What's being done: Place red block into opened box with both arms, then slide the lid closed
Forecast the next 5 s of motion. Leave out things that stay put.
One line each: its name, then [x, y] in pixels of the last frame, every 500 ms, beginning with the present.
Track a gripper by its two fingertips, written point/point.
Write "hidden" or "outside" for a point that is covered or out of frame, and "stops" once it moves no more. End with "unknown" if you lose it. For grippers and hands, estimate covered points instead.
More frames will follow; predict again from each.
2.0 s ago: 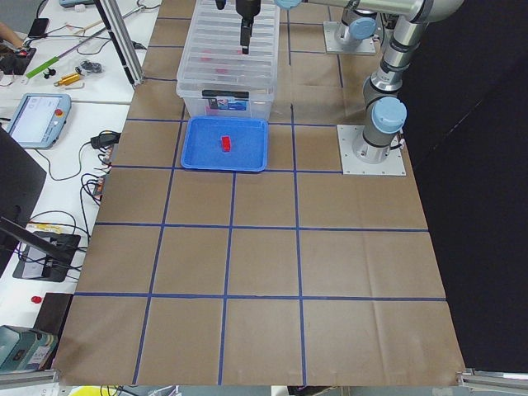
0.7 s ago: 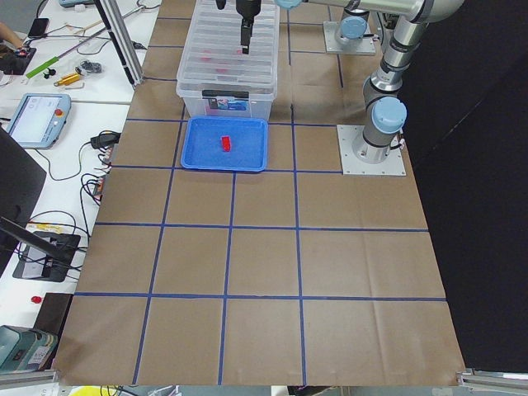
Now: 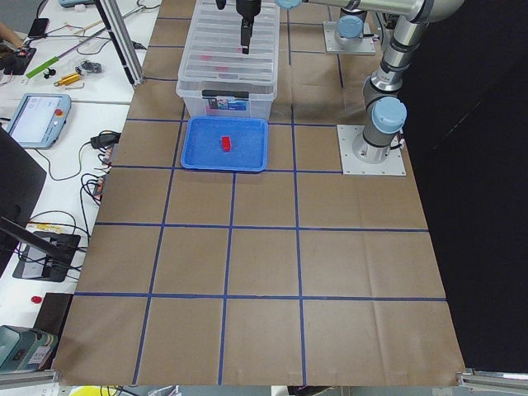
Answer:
red block: [226, 144] [226, 144] [226, 144] [226, 144] [226, 144] [226, 144] [226, 144] [224, 137] [222, 129] [221, 121] [226, 109]
clear ribbed plastic lid: [231, 36] [234, 27] [237, 15] [241, 16] stops
black robot gripper: [245, 54]/[246, 43] [244, 55]/[247, 43] [239, 59]/[249, 45] [224, 82]/[245, 71] [206, 103]/[233, 100] [203, 129]/[229, 128] [210, 140]/[233, 137] [212, 136]/[231, 133] [213, 128]/[228, 127] [215, 121]/[226, 120] [221, 109]/[231, 108]

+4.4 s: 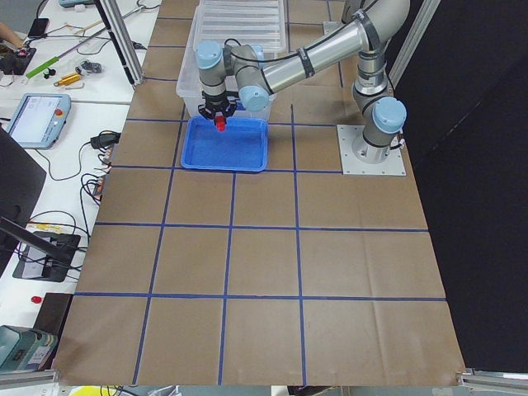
red block: [220, 123] [226, 111] [231, 99] [236, 87] hidden hidden hidden hidden hidden hidden hidden
black robot gripper: [214, 122]/[225, 121] [220, 111]/[231, 110] [226, 99]/[236, 98] [231, 88]/[241, 87] [230, 94]/[239, 92] [228, 84]/[246, 79] [230, 71]/[252, 63] [234, 59]/[256, 49] [235, 59]/[250, 48] [236, 59]/[244, 47] [237, 59]/[239, 47]

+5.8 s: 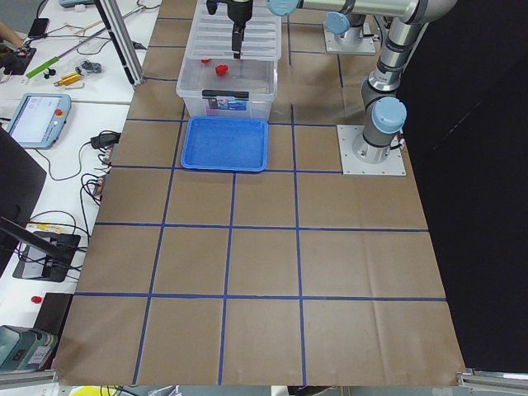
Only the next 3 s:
clear ribbed plastic lid: [236, 22] [237, 30] [237, 37] [237, 42] [236, 47] stops

